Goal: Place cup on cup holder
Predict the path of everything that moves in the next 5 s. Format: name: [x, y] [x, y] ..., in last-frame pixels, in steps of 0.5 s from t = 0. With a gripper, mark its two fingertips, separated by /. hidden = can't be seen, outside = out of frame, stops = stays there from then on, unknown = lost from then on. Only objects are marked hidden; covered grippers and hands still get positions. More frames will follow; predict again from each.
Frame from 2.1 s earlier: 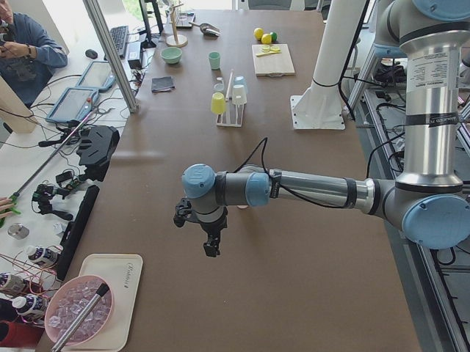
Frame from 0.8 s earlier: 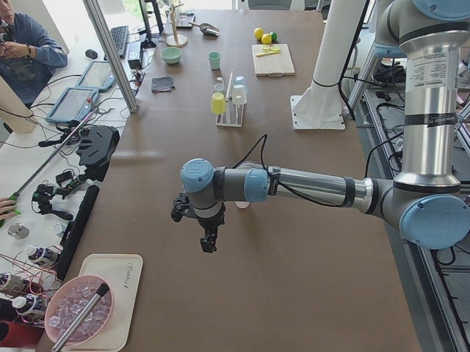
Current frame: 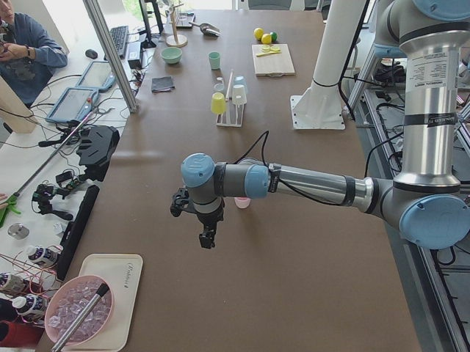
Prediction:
robot's left gripper: [212, 245]/[220, 221] [212, 245]/[220, 221] [212, 245]/[220, 221] [208, 242]/[217, 218] [190, 229]/[203, 210] [194, 216]/[206, 199] [205, 199]/[216, 183] [209, 188]/[221, 174] [212, 190]/[225, 176] [221, 192]/[233, 178] [222, 197]/[235, 183]
robot's right gripper: [242, 3]/outside [241, 3]/outside [238, 6]/[241, 0] [236, 14]/[238, 8] [231, 23]/[233, 18] [224, 35]/[225, 28] [215, 40]/[214, 33] [205, 46]/[202, 39] [199, 55]/[194, 47] [200, 58]/[193, 51] [206, 66]/[199, 59]

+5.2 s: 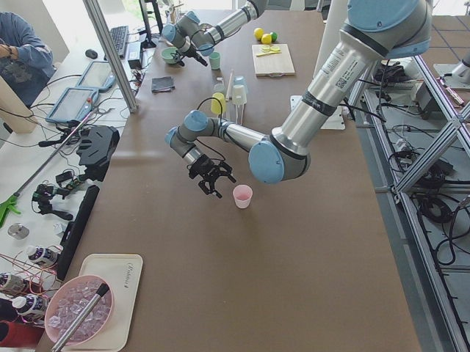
pink cup: [242, 196] [243, 196] [244, 196] [244, 197] [244, 198] [242, 197] [236, 192] [231, 176] [227, 155] [226, 134] [232, 116]
green cup: [214, 60] [214, 60] [214, 61] hidden hidden hidden hidden hidden hidden [191, 39] [186, 38]
robot's left gripper: [224, 198]/[237, 184] [228, 202]/[240, 187] [233, 204]/[243, 188] [236, 205]/[246, 190] [238, 206]/[247, 191] [240, 206]/[248, 193] [231, 200]/[238, 188] [218, 173]/[225, 161] [210, 154]/[219, 144] [219, 141]/[229, 132] [229, 125]/[240, 118]
robot's right gripper: [207, 67]/[199, 60] [210, 68]/[201, 62] [213, 68]/[205, 62] [217, 66]/[208, 60] [220, 67]/[211, 61] [221, 66]/[212, 61] [218, 63]/[211, 59] [208, 54]/[202, 50] [201, 45]/[195, 41] [194, 46]/[188, 40] [190, 48]/[184, 42]

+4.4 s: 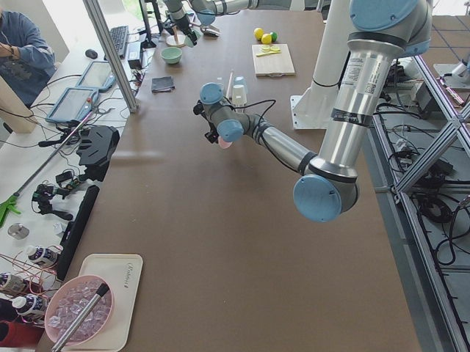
pink cup: [225, 139] [230, 121] [236, 103] [240, 92] [242, 86] [244, 80] [242, 81] [238, 84] [234, 87] [235, 88] [235, 91]
green cup: [192, 39] [187, 38] [183, 37] [186, 43] [196, 54] [205, 65] [210, 70] [213, 73] [217, 76] [218, 80] [220, 82]
robot's left gripper: [216, 143]/[226, 133] [228, 131]/[239, 123] [233, 109]/[245, 103] [235, 97]/[245, 91] [239, 88]/[248, 81] [242, 88]/[250, 80] [239, 89]/[246, 82] [234, 93]/[241, 84] [233, 94]/[240, 86] stops
robot's right gripper: [196, 46]/[189, 40] [191, 47]/[186, 42] [184, 46]/[179, 42] [180, 36]/[175, 34] [191, 44]/[185, 44] [205, 66]/[197, 66] [211, 75]/[203, 76] [216, 79]/[208, 80] [217, 79]/[209, 80] [217, 78]/[209, 79] [215, 74]/[205, 75]

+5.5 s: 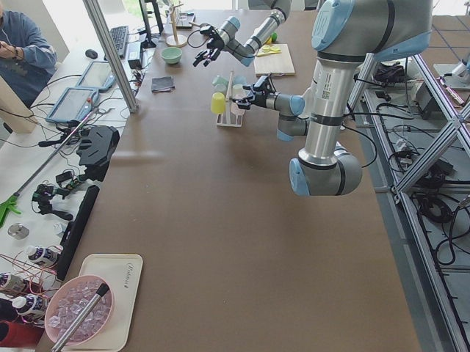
robot's left gripper: [233, 100]/[242, 88] [228, 97]/[237, 86] [217, 97]/[229, 87] [199, 125]/[211, 115] [190, 168]/[198, 153] [198, 210]/[198, 189] [209, 234]/[204, 211] [226, 240]/[218, 217] [228, 236]/[227, 211] [234, 244]/[237, 219] [244, 254]/[244, 229]
robot's right gripper: [201, 66]/[191, 66] [188, 60]/[180, 57] [189, 51]/[185, 45] [198, 49]/[197, 40] [210, 41]/[207, 30] [219, 21]/[216, 12] [224, 2]/outside [231, 3]/outside [230, 6]/[232, 0] stops

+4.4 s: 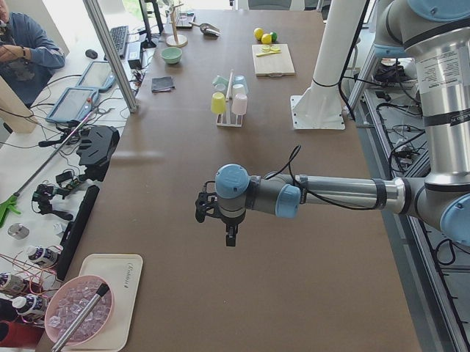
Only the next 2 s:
robot's left gripper: [232, 241]/[235, 216] [243, 253]/[244, 227] [240, 256]/[242, 231] [243, 263]/[244, 238] [241, 263]/[243, 237]

